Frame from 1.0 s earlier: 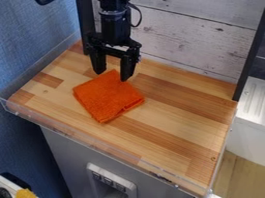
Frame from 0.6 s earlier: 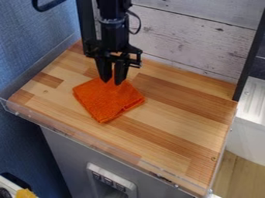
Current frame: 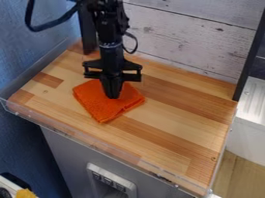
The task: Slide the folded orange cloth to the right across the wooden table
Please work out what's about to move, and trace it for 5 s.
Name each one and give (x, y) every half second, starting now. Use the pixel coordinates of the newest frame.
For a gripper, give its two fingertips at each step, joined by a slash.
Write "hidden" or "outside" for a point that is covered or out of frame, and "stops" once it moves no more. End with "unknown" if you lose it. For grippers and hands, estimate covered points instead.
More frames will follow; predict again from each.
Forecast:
folded orange cloth: (108, 96) (108, 95) (109, 93) (127, 92) (143, 95) (151, 96) stops
black robot gripper: (111, 98)/(115, 98) (108, 100)/(112, 100) (109, 100)/(113, 100) (124, 98)/(129, 99) (142, 100)/(146, 100) (145, 90)/(158, 94) (140, 74)/(166, 82) (132, 62)/(160, 71) (130, 59)/(159, 67) (132, 56)/(161, 64) (138, 56)/(168, 64)

